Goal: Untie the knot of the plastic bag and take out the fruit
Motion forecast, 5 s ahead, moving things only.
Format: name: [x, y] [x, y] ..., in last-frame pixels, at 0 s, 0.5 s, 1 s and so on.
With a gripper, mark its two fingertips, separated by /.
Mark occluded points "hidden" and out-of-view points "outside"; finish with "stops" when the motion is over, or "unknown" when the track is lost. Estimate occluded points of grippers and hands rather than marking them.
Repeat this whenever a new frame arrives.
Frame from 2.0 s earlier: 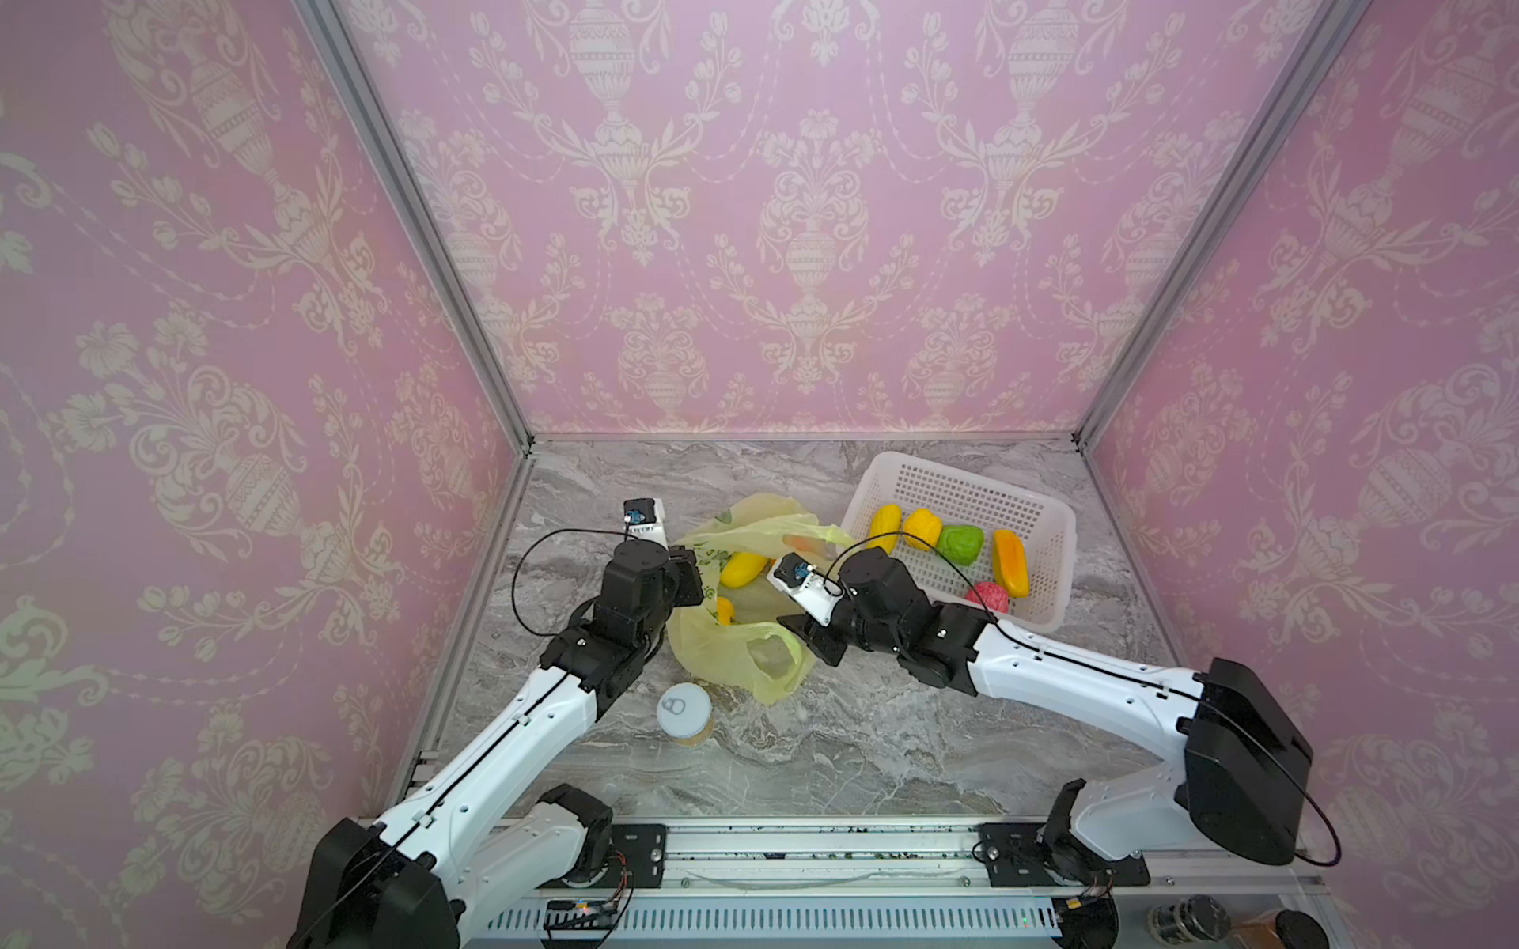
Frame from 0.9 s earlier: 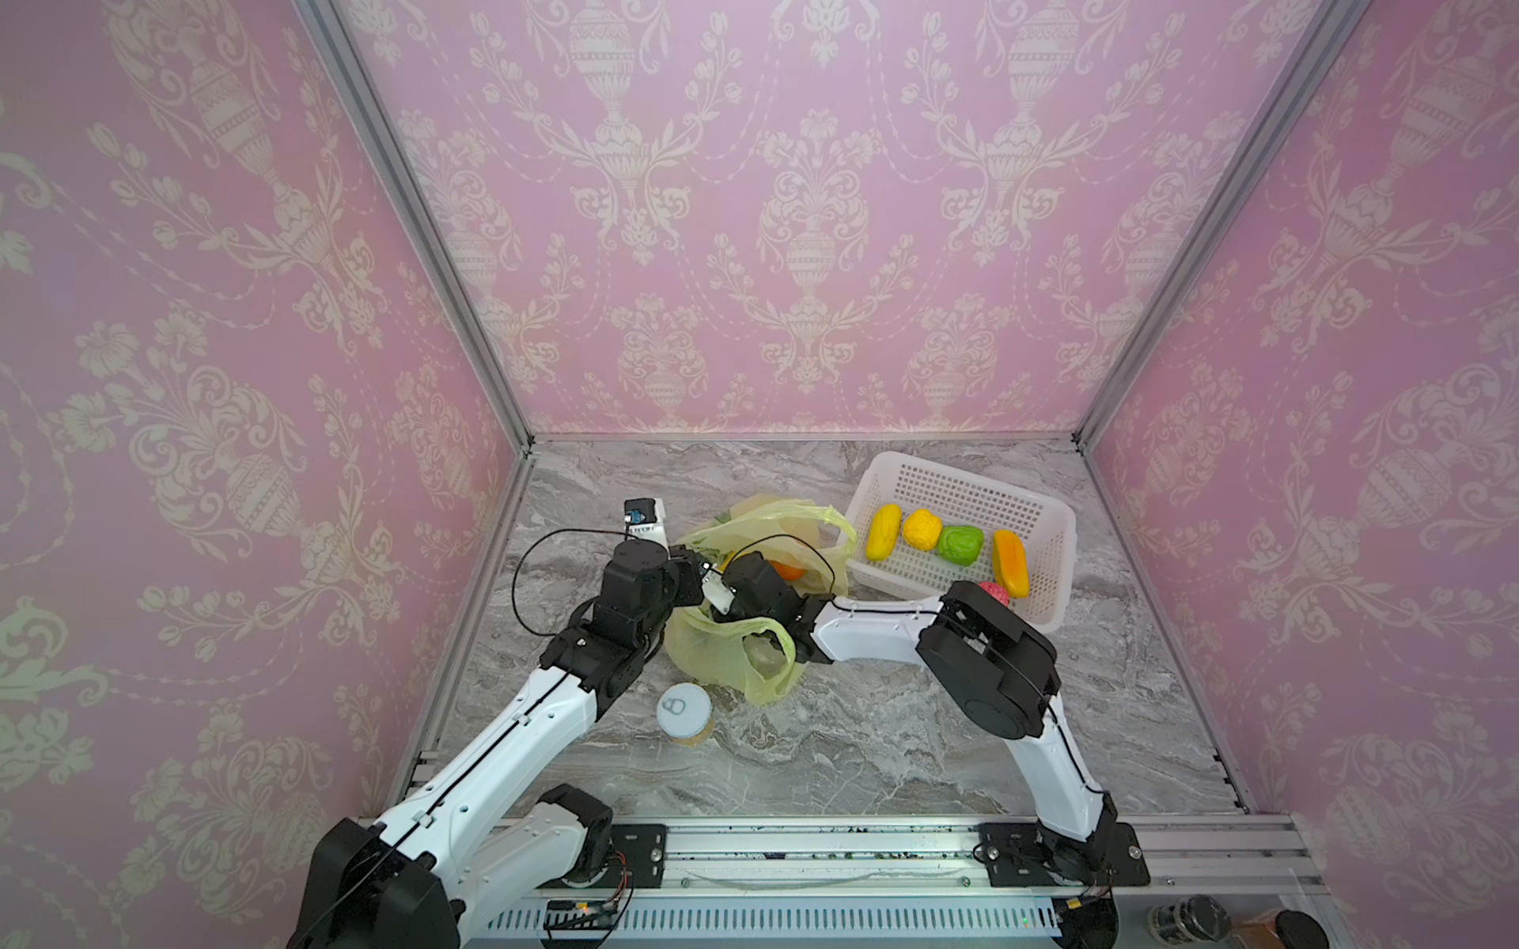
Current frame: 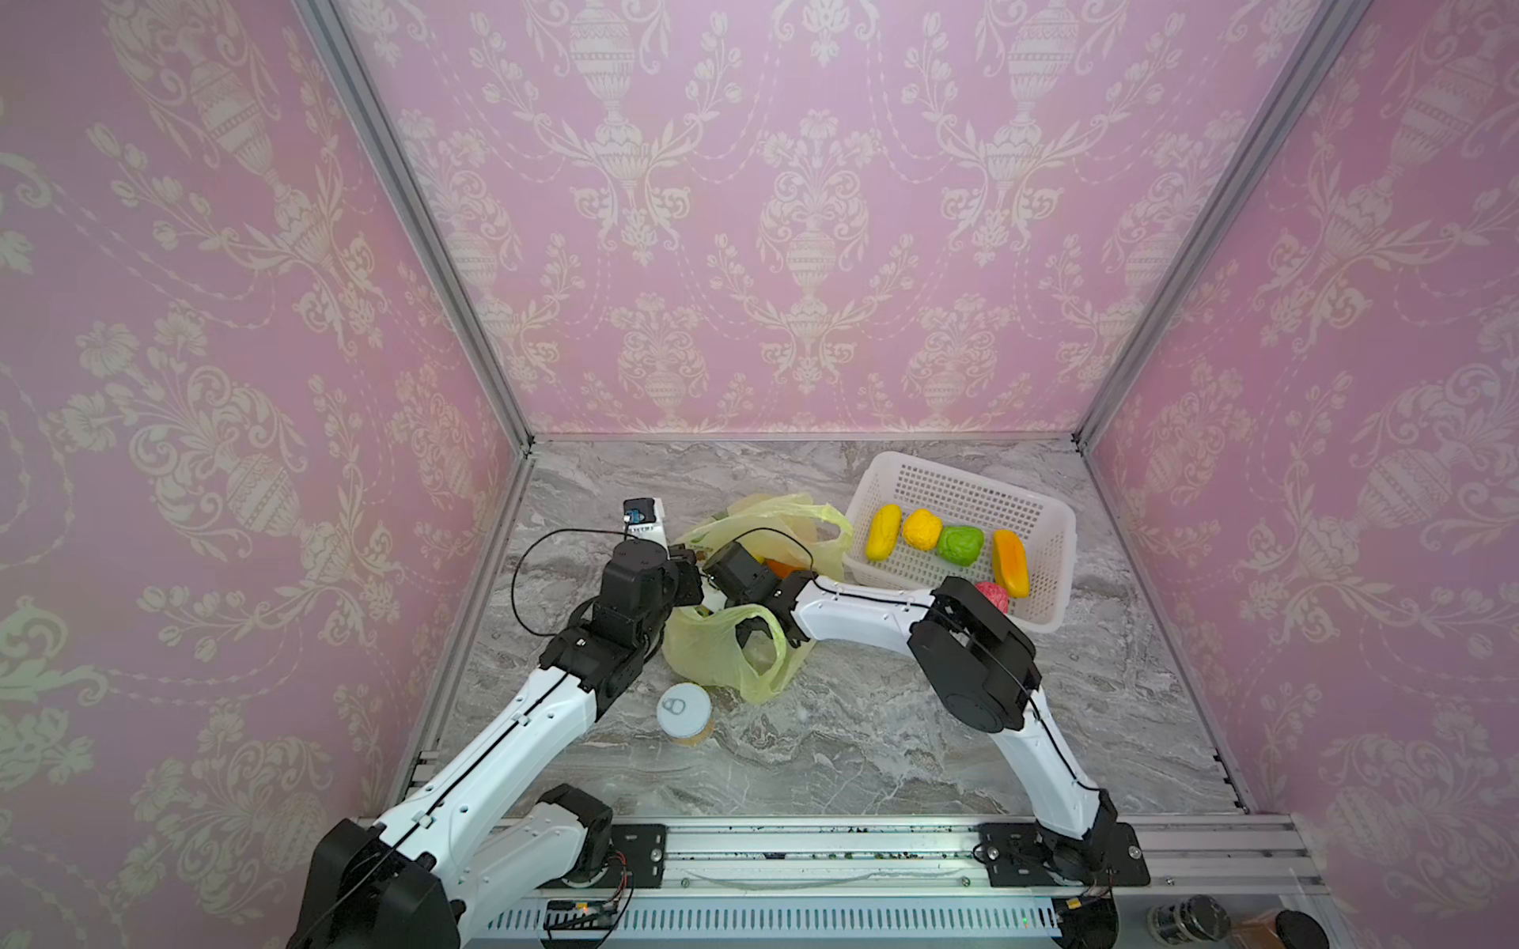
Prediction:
yellow-red peach: hidden hidden [764, 595] [854, 583] [932, 547] [959, 517] hidden [935, 569] hidden [940, 581] [940, 581]
robot's right gripper: [708, 625]/[722, 598] [723, 628]/[736, 604] [748, 615]/[764, 587] [828, 617]/[847, 586] [936, 537]/[966, 529] [936, 528]/[962, 531] [929, 538]/[955, 542] [920, 532]/[966, 541] [887, 553]/[910, 540] [792, 627]/[798, 614] [772, 632]/[775, 624]

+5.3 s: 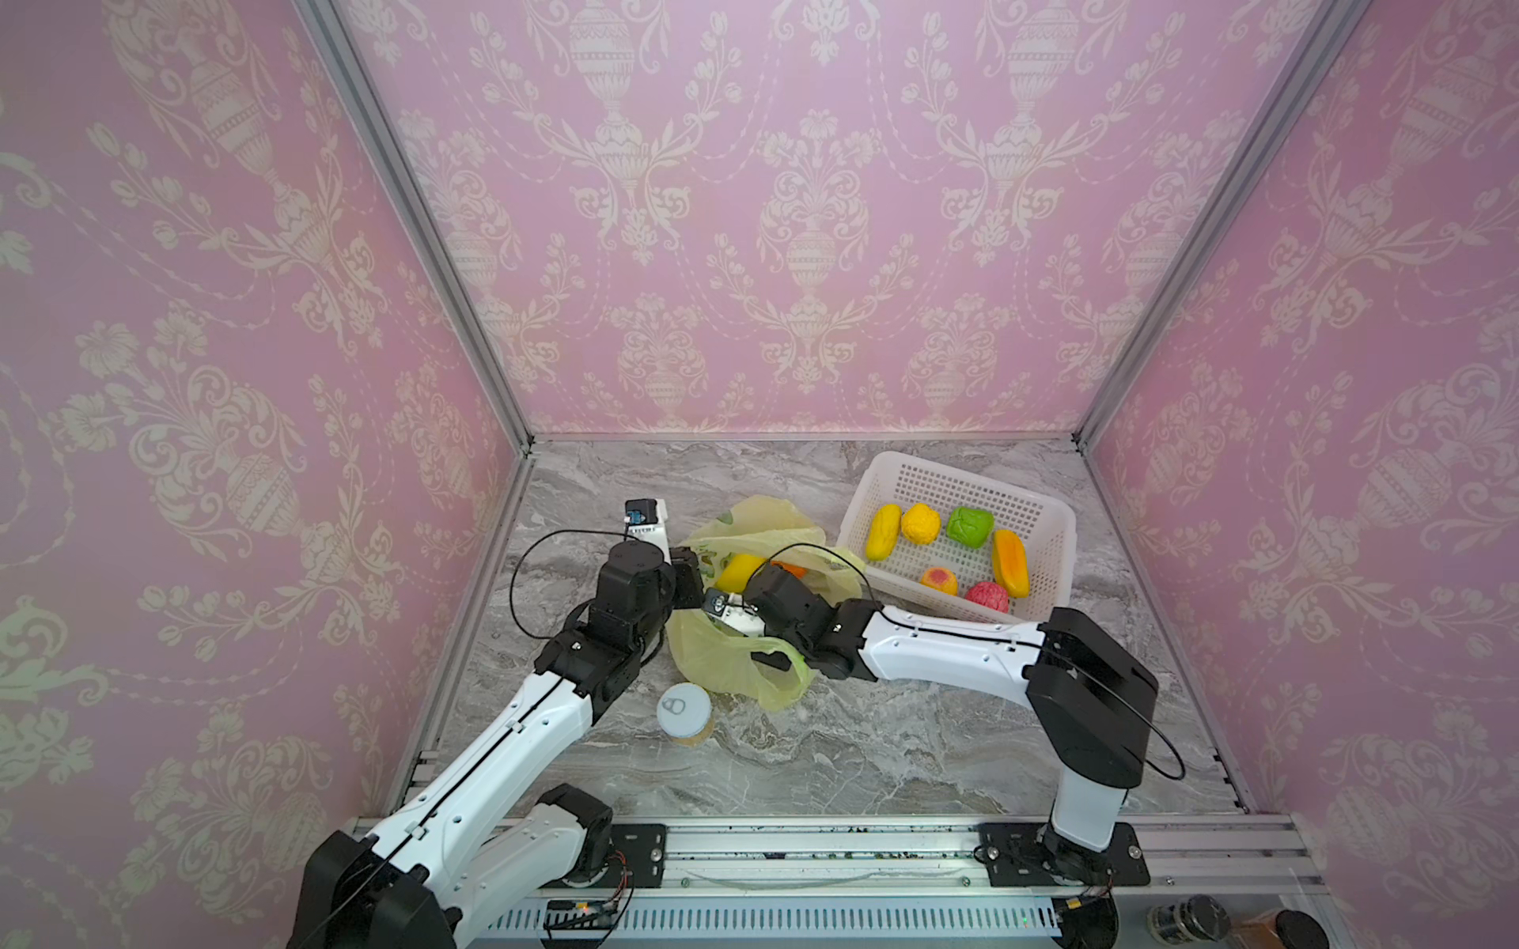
round orange: [790, 565] [790, 569] hidden hidden [791, 589] [819, 595] [900, 554] [953, 524] [931, 537] [920, 541] [916, 543]
robot's left gripper: [688, 550]/[689, 550] [722, 551]/[723, 551] [723, 546]/[725, 546] [718, 544]/[719, 544] [705, 552]/[707, 552] stops
robot's right gripper: [749, 626]/[754, 613] [753, 594]/[767, 567] [779, 580]/[802, 545] [776, 582]/[796, 552] [780, 595]/[804, 563] [803, 623]/[824, 585] [919, 539]/[956, 527] [936, 519]/[969, 525] [918, 534]/[949, 541] [926, 523]/[973, 534] [874, 563]/[902, 542]

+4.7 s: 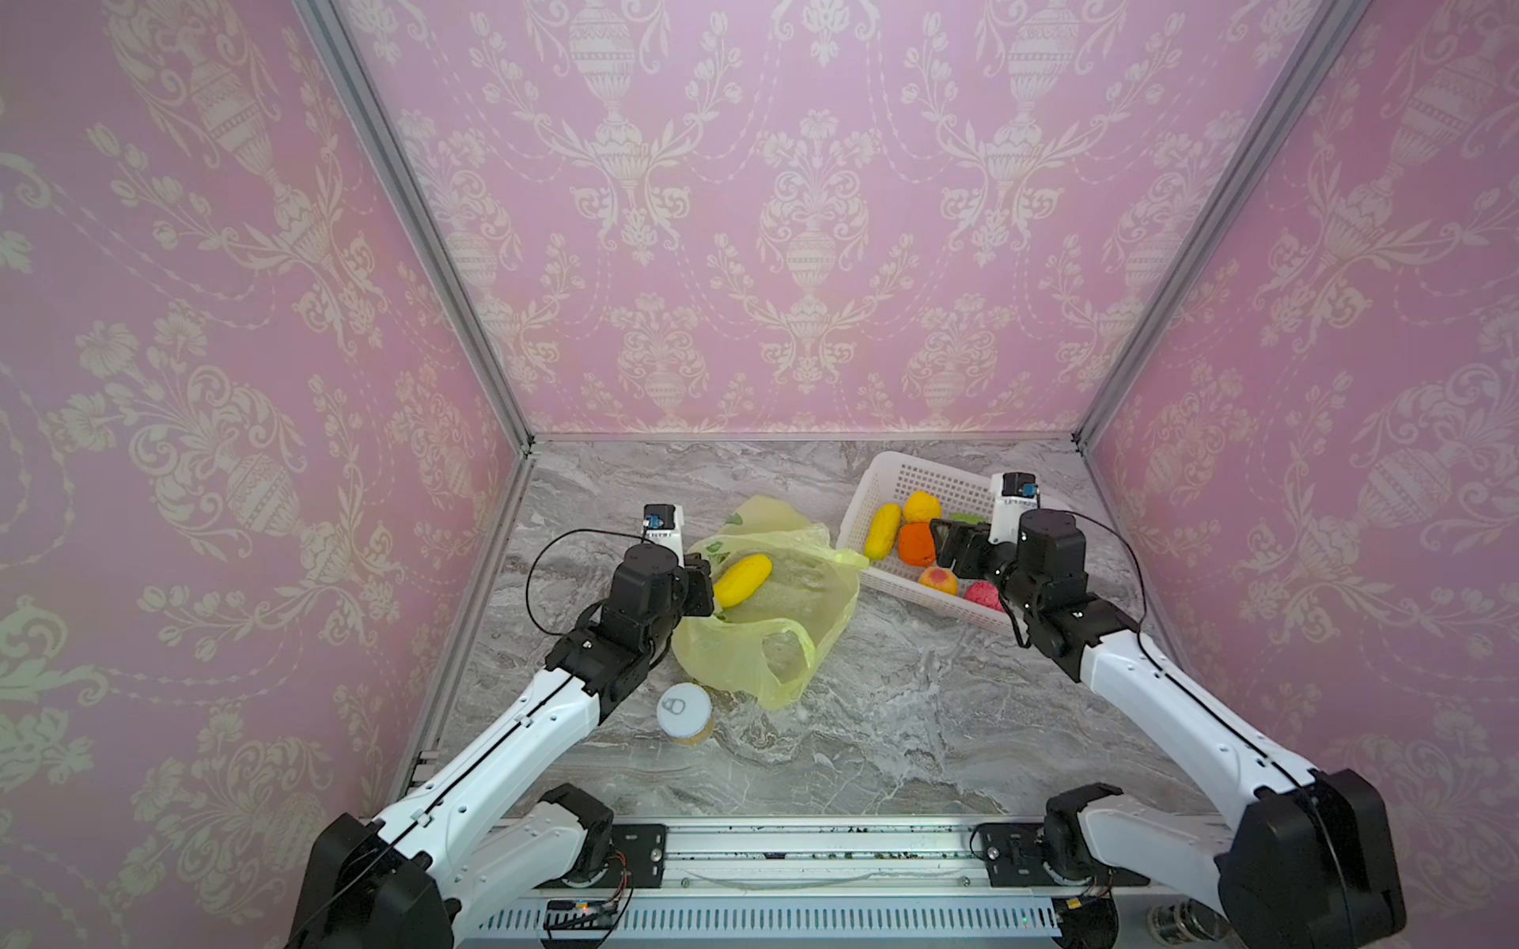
robot's left gripper: [699, 558]/[700, 558] [699, 558]/[700, 558] [699, 558]/[700, 558] [701, 546]/[702, 546] [719, 539]/[720, 539] [733, 547]/[734, 547] [720, 543]/[721, 543] [709, 556]/[711, 556] stops
robot's right gripper: [932, 522]/[974, 527] [832, 610]/[850, 581] [784, 609]/[792, 593] [745, 632]/[761, 599] [716, 612]/[747, 572] [702, 583]/[745, 560] [725, 570]/[742, 563] [746, 558]/[754, 555] [719, 561]/[755, 550] [714, 572]/[749, 563] [738, 573]/[750, 570]

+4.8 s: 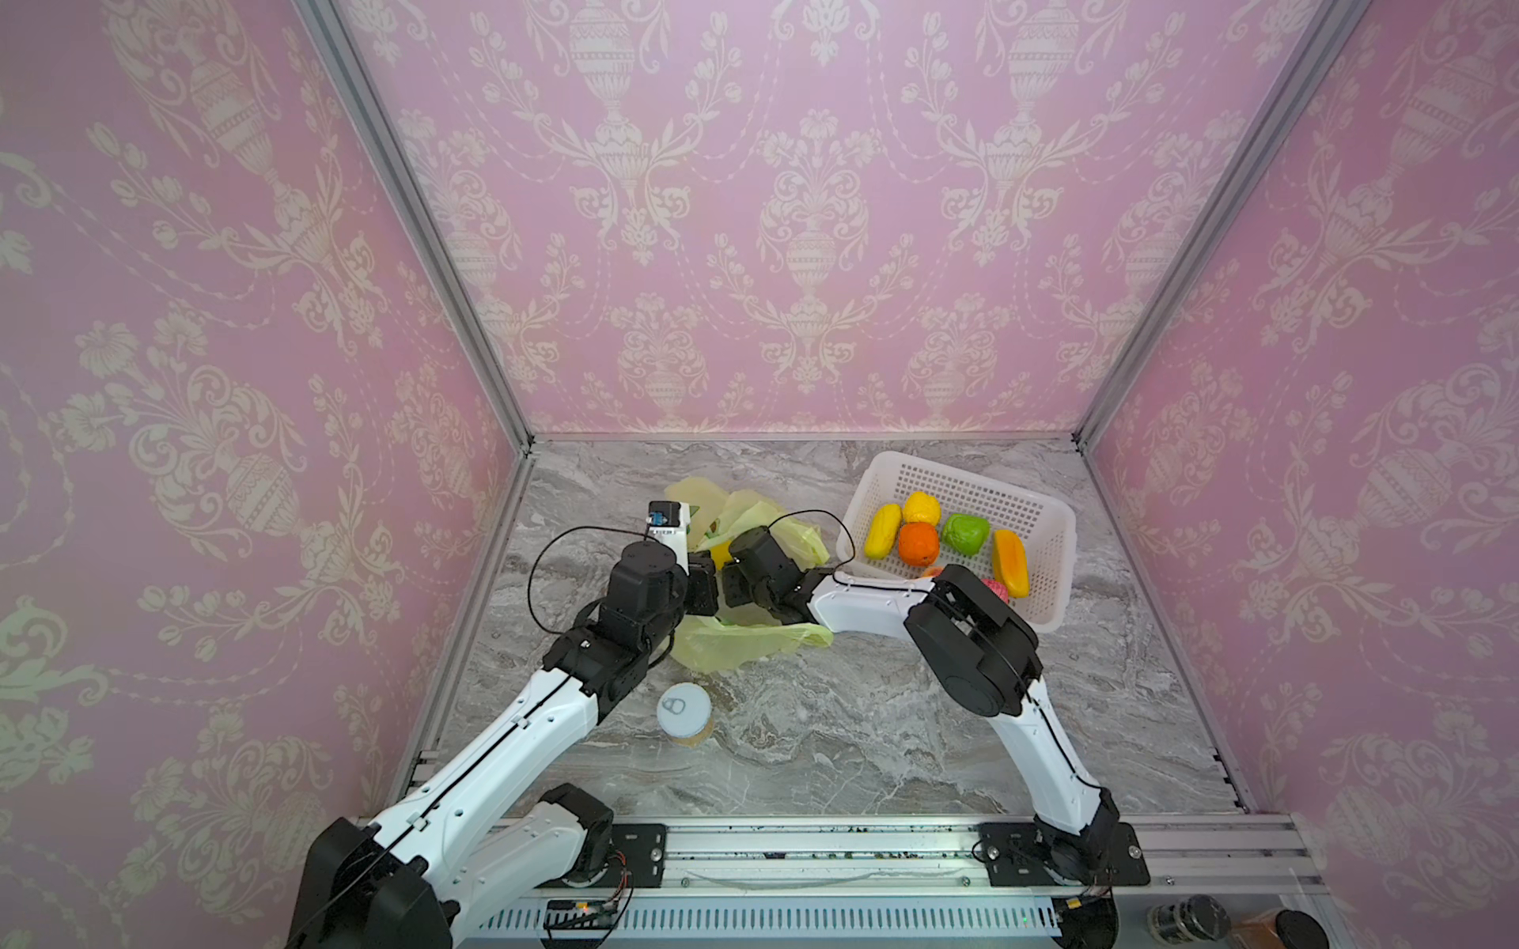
smooth yellow mango: [724, 562] [748, 565] [757, 569] [743, 591] hidden hidden [753, 569] [768, 566] [759, 569] stops
robot's left gripper: [708, 556]/[710, 556] [695, 549]/[696, 549] [691, 554]/[692, 554] [692, 554]/[693, 554] [696, 555]/[698, 555] [698, 555]/[699, 555] [697, 555]/[698, 555] [690, 555]/[691, 555] [701, 538]/[702, 538] [742, 488]/[743, 488] [753, 515]/[754, 515]
robot's right gripper: [724, 569]/[741, 565] [756, 548]/[764, 545] [772, 548]/[786, 543] [729, 579]/[768, 569] [712, 569]/[758, 559] [733, 576]/[746, 572] [748, 554]/[754, 552] [772, 563]/[776, 560] [770, 565]/[782, 558] [739, 611]/[779, 594] [707, 598]/[756, 568]

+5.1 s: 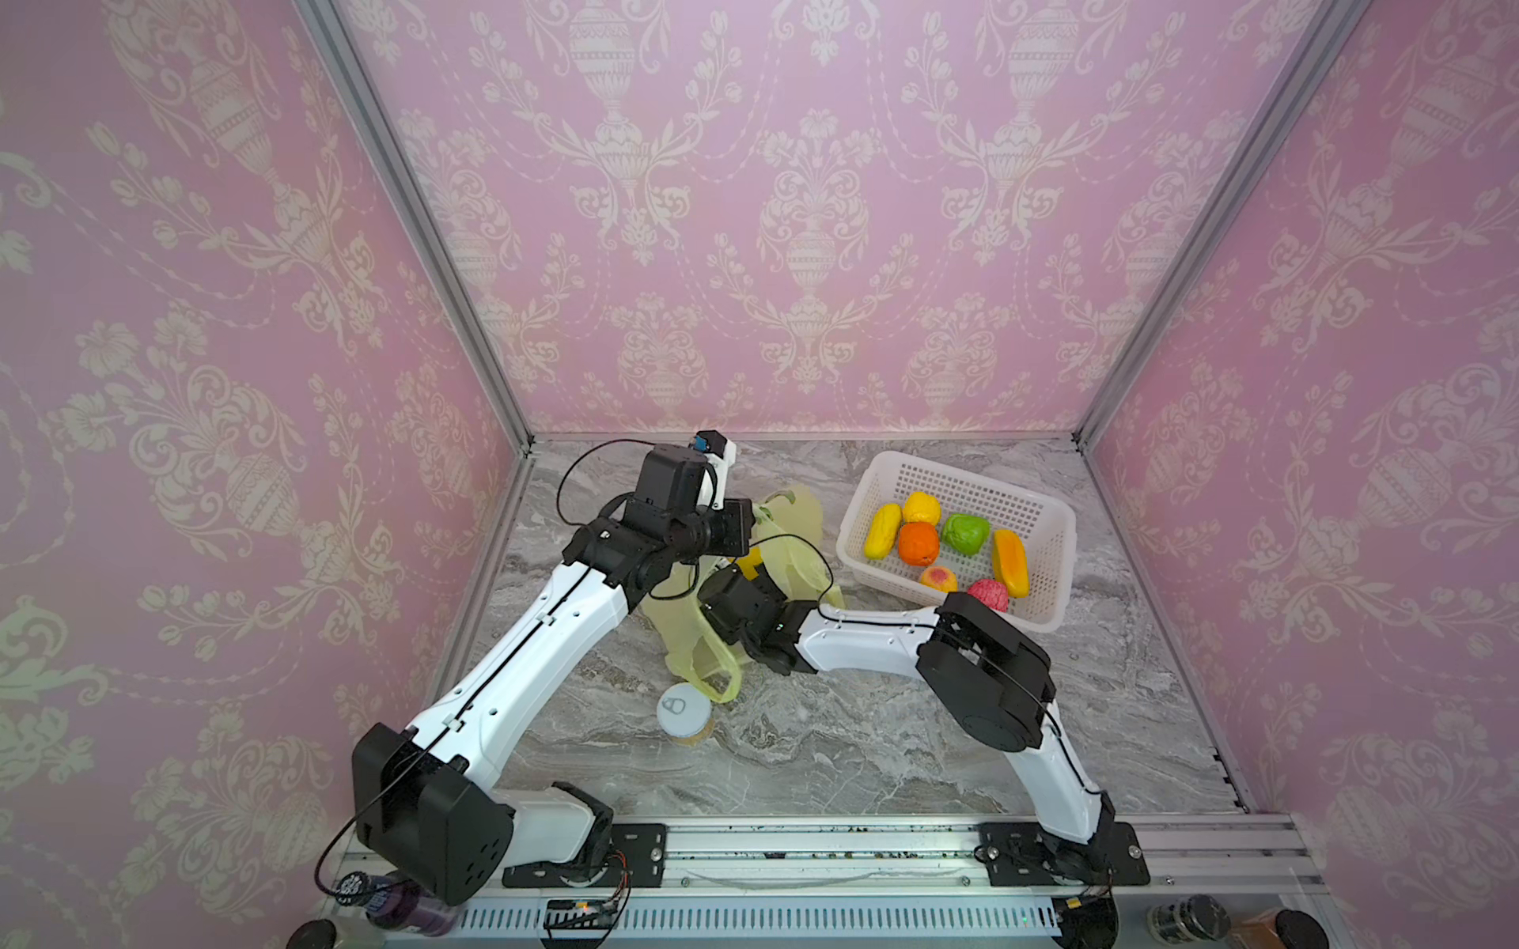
yellow-green plastic bag: [736, 591] [745, 588] [748, 586] [742, 590] [737, 593] [733, 595] [736, 595] [737, 597] [738, 598] [742, 578] [747, 557]
smooth yellow mango: [750, 567] [764, 550] [767, 541] [765, 566] [763, 592] [762, 607] hidden hidden hidden hidden hidden
robot's left gripper: [753, 519]/[755, 519] [756, 522]/[757, 522] [764, 531]/[765, 531] [747, 508]/[748, 508] [750, 503]/[751, 504] [750, 503]/[751, 504] [743, 505]/[744, 505] [735, 510]/[736, 510] [741, 511]/[742, 511] [726, 509]/[727, 509] [717, 473]/[718, 473]
robot's right gripper: [709, 602]/[755, 569] [739, 581]/[777, 551] [744, 569]/[780, 540] [716, 585]/[749, 543] [711, 601]/[731, 553] [733, 608]/[754, 561] [727, 610]/[769, 569] [749, 624]/[802, 604] [750, 601]/[785, 592] [752, 585]/[771, 578] [843, 571]/[861, 565]

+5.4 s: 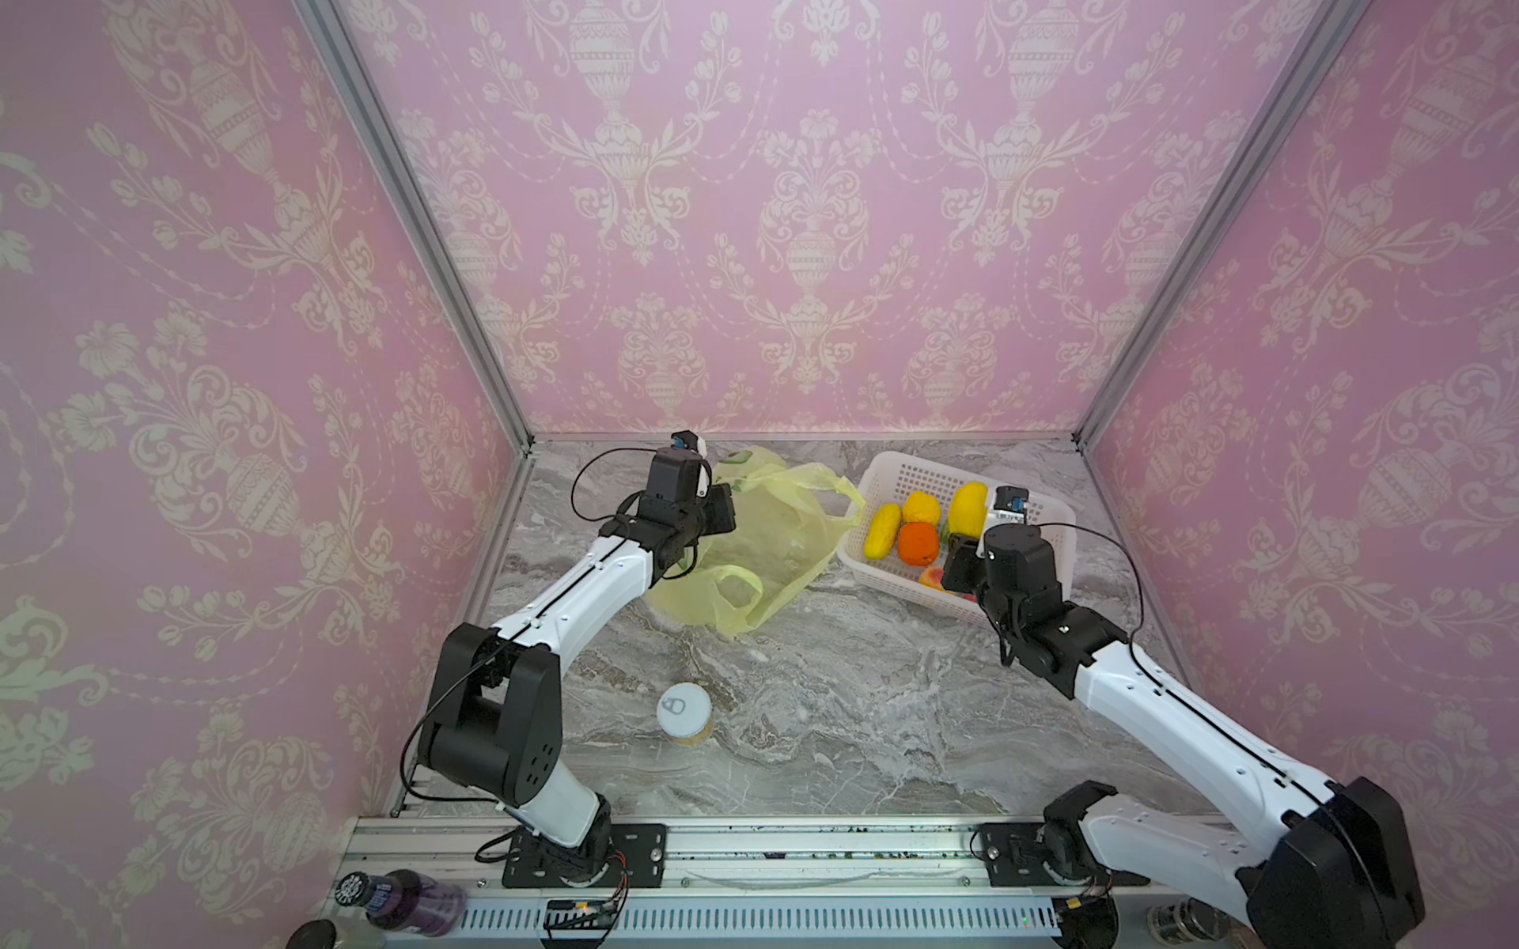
yellow-green plastic bag: [750, 541] [747, 543] [744, 545] [718, 545] [671, 555] [680, 546] [733, 526] [751, 499] [708, 492] stops
white plastic basket: [959, 539] [959, 539] [959, 539] [959, 539] [959, 539] [957, 539] [944, 532] [911, 513] [883, 504] stops
yellow-red peach: [940, 581] [935, 580] [929, 579] [926, 577] [926, 577] [925, 577] [912, 569] [878, 547] [846, 533] stops
round orange: [916, 543] [916, 543] [916, 543] [916, 543] [916, 543] [915, 543] [905, 534] [876, 514] [847, 502] stops
smooth yellow mango: [966, 510] [963, 538] [959, 566] [957, 569] [957, 569] [956, 569] [944, 562] [911, 543] [879, 531] stops
wrinkled oblong yellow fruit: [883, 531] [883, 531] [883, 531] [883, 531] [883, 531] [882, 531] [871, 522] [844, 502] [821, 487] stops
round yellow lemon: [921, 508] [921, 508] [921, 508] [921, 508] [921, 508] [920, 508] [909, 501] [882, 484] [859, 473] stops
round green fruit: [964, 531] [967, 529] [970, 527] [971, 527] [971, 527] [971, 527] [961, 520] [931, 503] [906, 494] stops
long yellow-orange fruit: hidden hidden hidden [1011, 562] [1011, 562] [1010, 562] [998, 555] [964, 537] [934, 532] stops
pink-red fruit: hidden hidden [992, 598] [994, 600] [994, 600] [994, 600] [980, 593] [943, 572] [906, 562] stops
robot's left gripper: [723, 500]/[725, 499] [725, 520]/[727, 519] [722, 523]/[741, 521] [674, 520]/[730, 513] [561, 551]/[623, 521] [624, 551]/[680, 532] [734, 505]/[788, 501] [663, 471]/[728, 466] [542, 601]/[602, 578] [570, 587]/[629, 576] [567, 574]/[625, 564]
robot's right gripper: [951, 536]/[968, 539] [946, 558]/[960, 561] [946, 552]/[994, 567] [1002, 515]/[1064, 543] [1118, 596]/[1180, 647] [1104, 618]/[1155, 668] [1070, 595]/[1118, 637] [1018, 563]/[1072, 588] [971, 557]/[1028, 562] stops

